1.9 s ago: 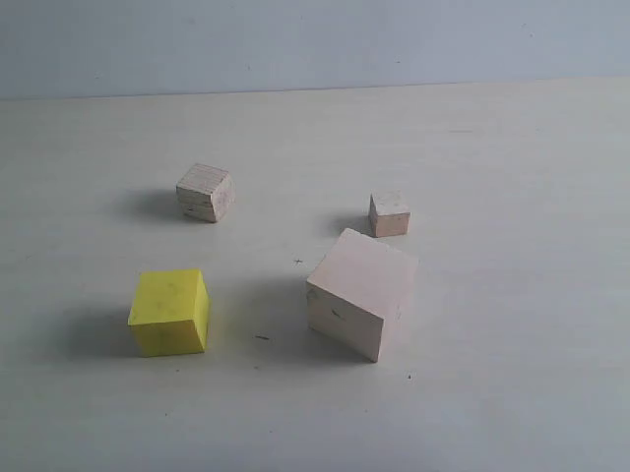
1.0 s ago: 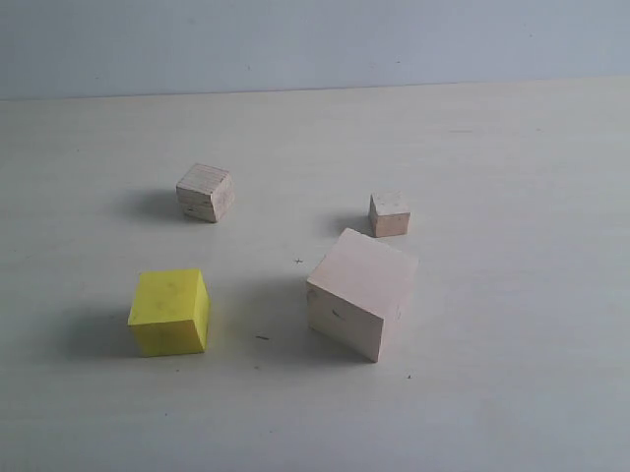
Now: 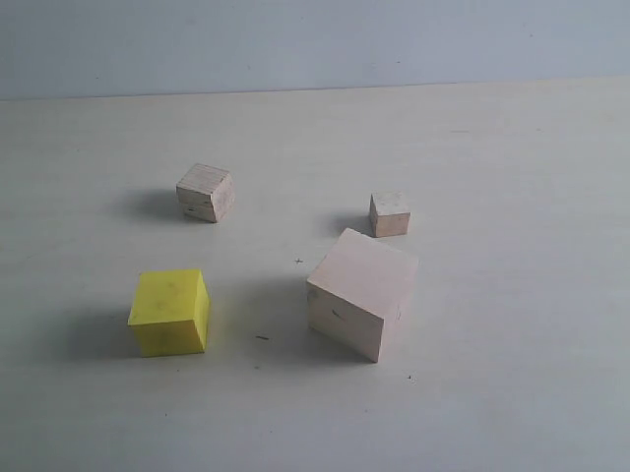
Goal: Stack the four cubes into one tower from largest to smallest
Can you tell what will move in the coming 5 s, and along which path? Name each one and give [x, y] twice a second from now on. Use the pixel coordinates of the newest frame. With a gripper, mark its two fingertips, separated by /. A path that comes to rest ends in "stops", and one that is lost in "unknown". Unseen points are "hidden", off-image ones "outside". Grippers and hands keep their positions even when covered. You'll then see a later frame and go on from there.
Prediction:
large wooden cube: [361, 294] [361, 294] [361, 294] [360, 293] [356, 291] [335, 279] [330, 276] [330, 276] [330, 276] [318, 258] [304, 239]
robot's right gripper: outside [530, 173]/[530, 173] [498, 249]/[499, 249] [448, 313]/[448, 313] [409, 316]/[409, 317] [371, 258]/[372, 258] [371, 315]/[371, 315] [389, 358]/[404, 354] [350, 334]/[405, 318] [312, 282]/[366, 271] [293, 262]/[345, 253]

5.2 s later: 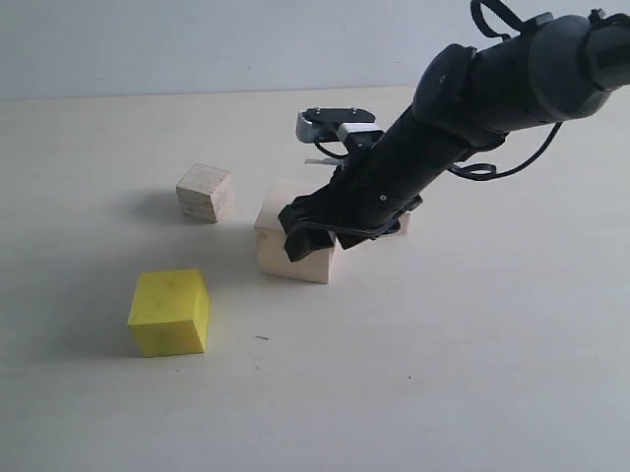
large wooden cube: [298, 231] [297, 221] stops
robot's right gripper: [288, 253]/[338, 244] [290, 241]/[337, 224] [307, 253]/[349, 231] [322, 254]/[365, 231] [326, 251]/[369, 227] [313, 250]/[358, 232] [292, 253]/[338, 239] [291, 255]/[336, 241] [297, 247]/[343, 230] [366, 194]/[375, 190] [474, 203]/[475, 202]

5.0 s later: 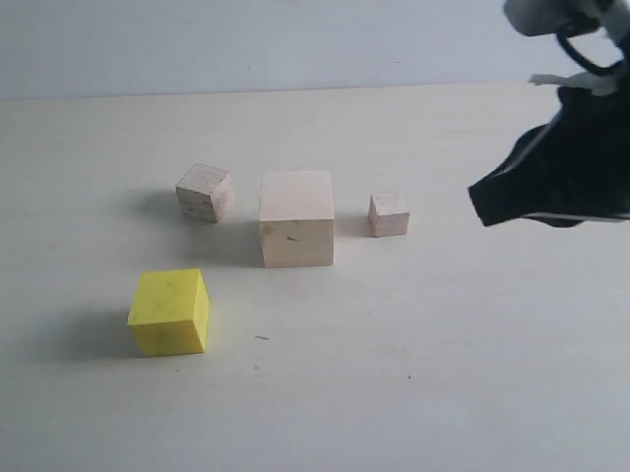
yellow cube: [170, 312] [170, 312] [170, 312] [170, 312] [170, 312] [170, 312] [170, 312] [170, 312] [170, 312] [170, 312] [174, 283]
robot's left gripper: outside outside [35, 136]/[36, 136] [107, 270]/[108, 270] [121, 233]/[146, 226] [117, 227]/[191, 204] [133, 286]/[214, 278] [105, 274]/[189, 266] [127, 303]/[208, 294] [134, 315]/[211, 307] [138, 287]/[207, 285]
robot's right gripper: [474, 203]/[475, 202] [520, 185]/[521, 185] [553, 215]/[554, 215] [560, 254]/[560, 254] [549, 236]/[549, 236] [555, 266]/[556, 265] [561, 284]/[561, 283] stops

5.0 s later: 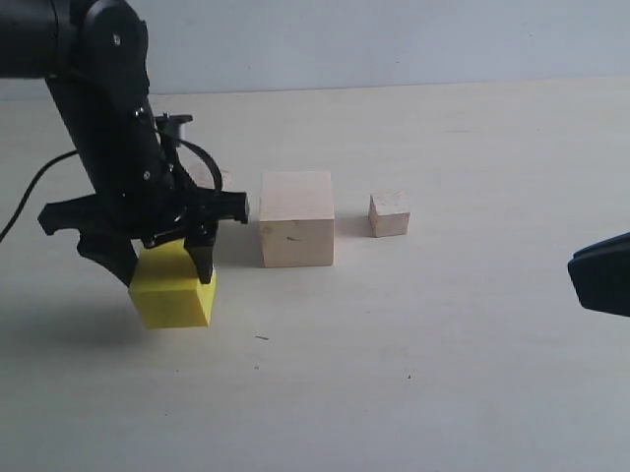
yellow cube: [174, 283] [217, 165] [251, 157] [285, 150] [296, 133] [294, 129] [294, 146] [292, 153] [290, 159] [288, 166] [290, 173]
robot's left gripper: [138, 287]/[207, 285] [181, 169]/[255, 153] [250, 132]/[319, 120] [268, 151]/[333, 140] [272, 162]/[337, 153] [258, 108]/[328, 97] [263, 153]/[328, 146] [259, 153]/[324, 147] [260, 165]/[324, 160] stops
robot's right gripper: [565, 283]/[565, 282] [565, 283]/[565, 282] [567, 291]/[568, 290] [568, 294]/[569, 294] stops

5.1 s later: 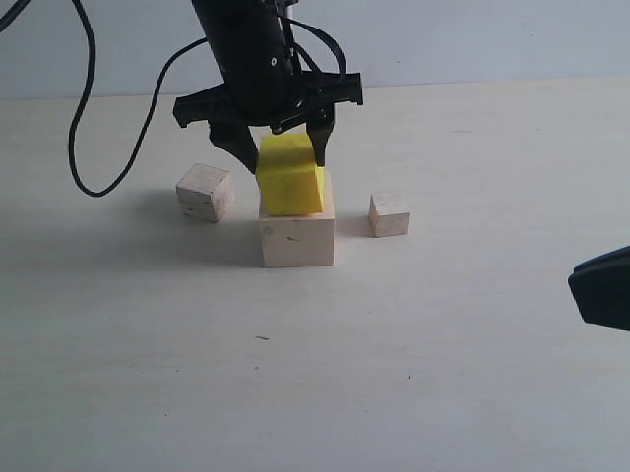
robot's left gripper: [259, 169]/[324, 163] [259, 170]/[324, 163] [257, 170]/[322, 162] [252, 170]/[327, 161] [251, 170]/[327, 161] [248, 162]/[323, 154] [249, 160]/[324, 152] [249, 137]/[328, 127] [224, 18]/[290, 16] outside/[184, 25] [89, 87]/[154, 106]
robot's right gripper: [566, 296]/[566, 296] [566, 296]/[566, 296] [566, 296]/[566, 296] [566, 299]/[566, 299] [567, 300]/[567, 300] [567, 300]/[567, 300] [567, 303]/[568, 302] [568, 305]/[568, 304] [570, 310]/[570, 309] stops

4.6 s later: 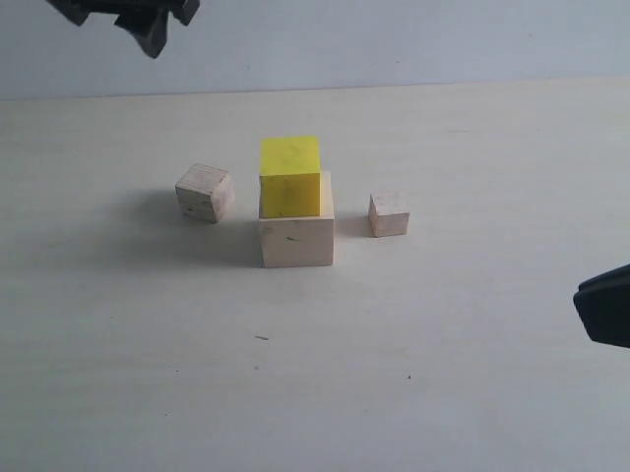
medium wooden cube: [205, 193] [205, 193] [205, 193] [205, 193] [205, 193] [205, 193] [205, 193] [188, 161] [193, 97] [243, 85] [280, 100]
robot's left gripper: [84, 12]/[158, 45] [101, 98]/[164, 117] [130, 138]/[182, 159] [148, 155]/[198, 174] [181, 171]/[226, 189] [183, 171]/[227, 189] [186, 182]/[226, 198] [172, 156]/[210, 172] [158, 78]/[187, 107] [232, 40]/[246, 81] [275, 71]/[275, 117]
robot's right gripper: [571, 314]/[572, 314] [571, 313]/[571, 313] [573, 319]/[573, 319] [574, 322]/[574, 321] [574, 322]/[575, 322] [574, 322]/[575, 322] [574, 322]/[575, 322] [574, 322]/[575, 322] [576, 327]/[576, 327] [580, 347]/[580, 347] [579, 348]/[580, 347]

